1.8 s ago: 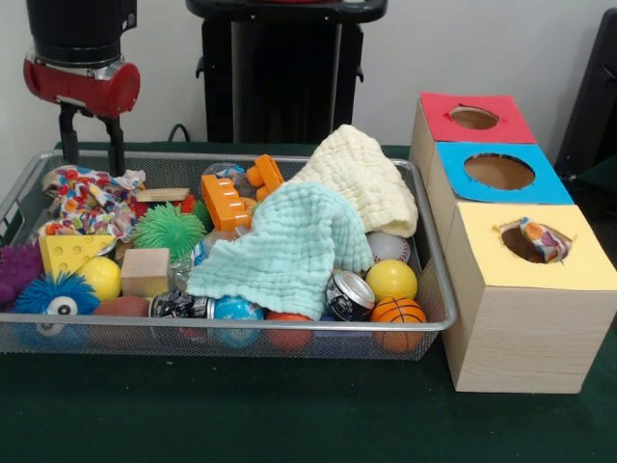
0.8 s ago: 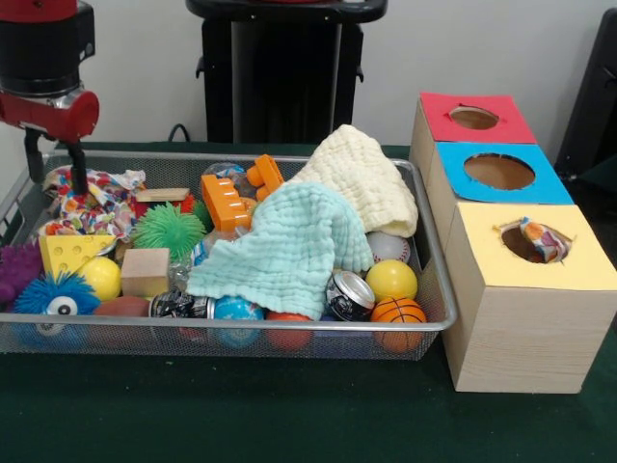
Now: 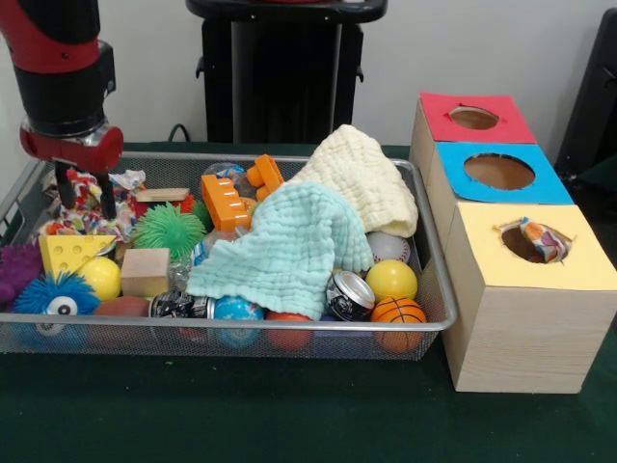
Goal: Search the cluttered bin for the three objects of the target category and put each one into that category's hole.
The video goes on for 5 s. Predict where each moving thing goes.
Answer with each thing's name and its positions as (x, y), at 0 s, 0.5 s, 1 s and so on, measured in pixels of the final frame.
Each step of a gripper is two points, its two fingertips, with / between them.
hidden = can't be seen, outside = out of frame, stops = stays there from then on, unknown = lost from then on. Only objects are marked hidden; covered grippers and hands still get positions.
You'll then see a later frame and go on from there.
crumpled polka-dot paper ball: (77, 229) (74, 224) (71, 223) (65, 226) (42, 232) (34, 228) (27, 225) stops
gripper: (98, 216)/(67, 209) (103, 241)/(73, 234) (83, 245)/(74, 243) (80, 244)/(73, 243) (64, 237)/(64, 237) (50, 211)/(50, 211) (33, 196)/(33, 196) (53, 201)/(24, 192) (78, 209)/(44, 200) (75, 218)/(41, 209) (39, 216)/(3, 204)

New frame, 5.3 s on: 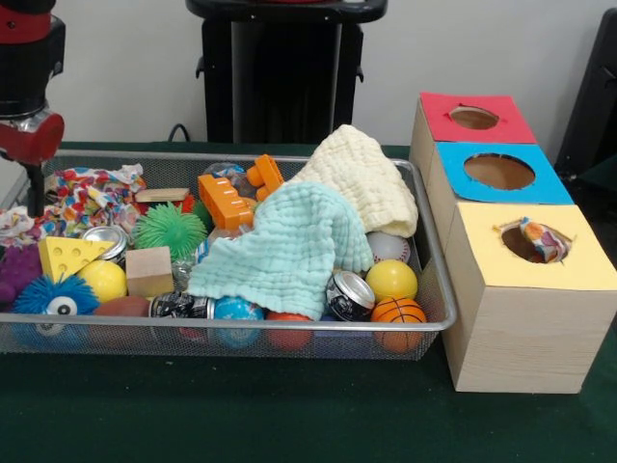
crumpled polka-dot paper ball: (25, 225) (23, 226) (20, 227) (20, 232) (16, 233) (16, 227) (13, 201) (19, 167) (102, 160) (278, 173) (415, 188)
gripper: (21, 215)/outside (23, 221)/outside (29, 230)/outside (41, 246)/(9, 234) (24, 244)/(20, 243) (16, 240)/(13, 239) (7, 209)/(4, 208) (4, 172)/(0, 171) (98, 172)/(94, 170) (288, 184)/(284, 183) (421, 196)/(417, 195)

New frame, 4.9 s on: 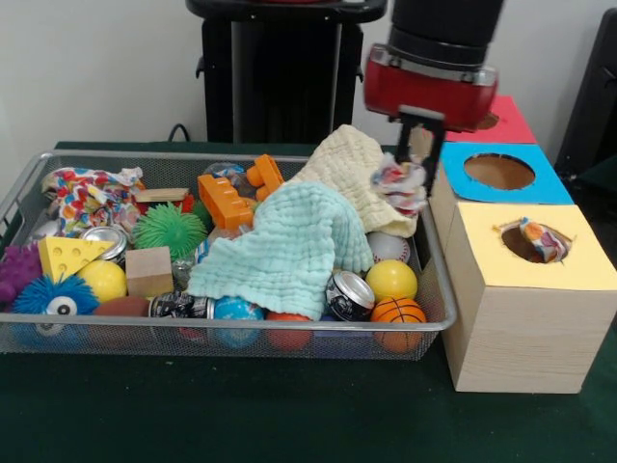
crumpled polka-dot paper ball: (399, 184) (478, 203) (473, 231) (472, 235) (497, 224) (521, 225) (525, 230) (533, 237) (538, 238) (540, 239) (535, 237)
gripper: (392, 192)/(388, 192) (477, 209)/(473, 208) (477, 238)/(473, 237) (474, 243)/(470, 241) (497, 232)/(493, 230) (525, 229)/(521, 227) (529, 234)/(525, 233) (549, 244)/(509, 227) (556, 244)/(516, 227) (563, 245)/(521, 228) (552, 241)/(511, 223)

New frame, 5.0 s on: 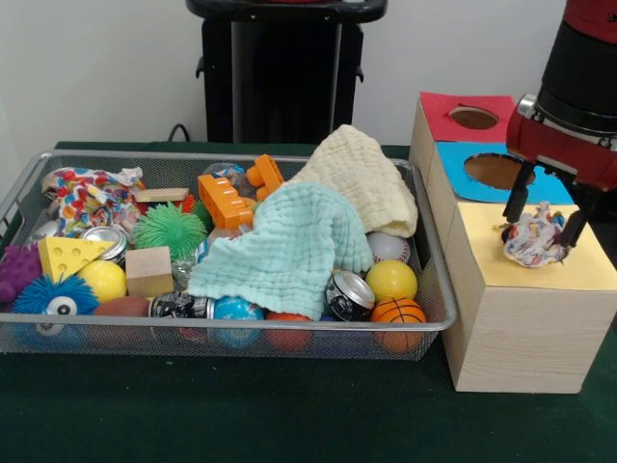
crumpled polka-dot paper ball: (535, 237) (520, 225) (538, 239) (538, 239) (538, 239) (538, 239) (538, 239) (537, 240) (533, 243) (530, 242) (535, 252)
gripper: (552, 241)/(511, 223) (527, 209)/(488, 189) (519, 200)/(479, 179) (506, 185)/(484, 174) (499, 172)/(499, 172) (512, 169)/(512, 169) (534, 186)/(534, 186) (537, 213)/(537, 213) (518, 231)/(518, 231) (508, 236)/(508, 236) (513, 244)/(513, 244)

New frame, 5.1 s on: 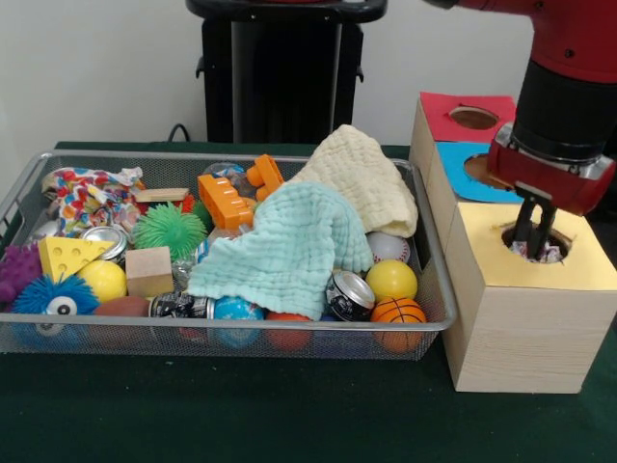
gripper: (515, 249)/(515, 249) (506, 275)/(506, 275) (507, 282)/(507, 282) (501, 266)/(501, 266) (491, 205)/(491, 205) (416, 143)/(416, 143) (244, 145)/(244, 145) (128, 141)/(128, 141) (91, 149)/(91, 149) (104, 166)/(86, 149) (108, 172)/(89, 156)

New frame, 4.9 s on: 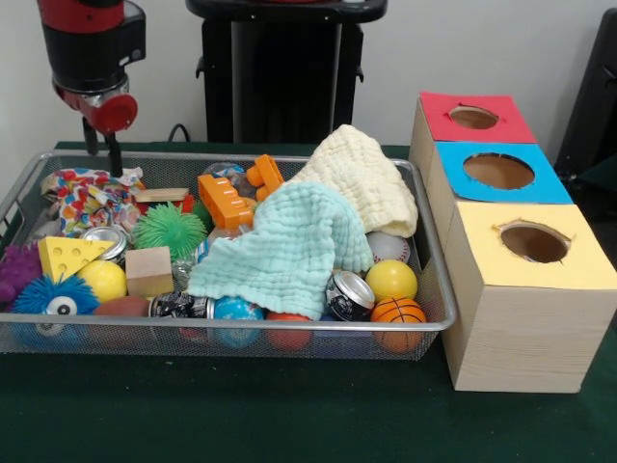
loose polka-dot paper sheet: (95, 202) (95, 203) (95, 205) (98, 206) (99, 206) (99, 193) (109, 186) (154, 182) (303, 173) (443, 163) (527, 166)
gripper: (108, 171)/(89, 155) (104, 178)/(86, 163) (98, 190)/(79, 176) (84, 195)/(84, 195) (85, 202)/(85, 202) (90, 163)/(90, 163) (99, 147)/(99, 147) (132, 140)/(132, 140) (270, 124)/(270, 124) (428, 105)/(428, 105) (521, 108)/(521, 108)

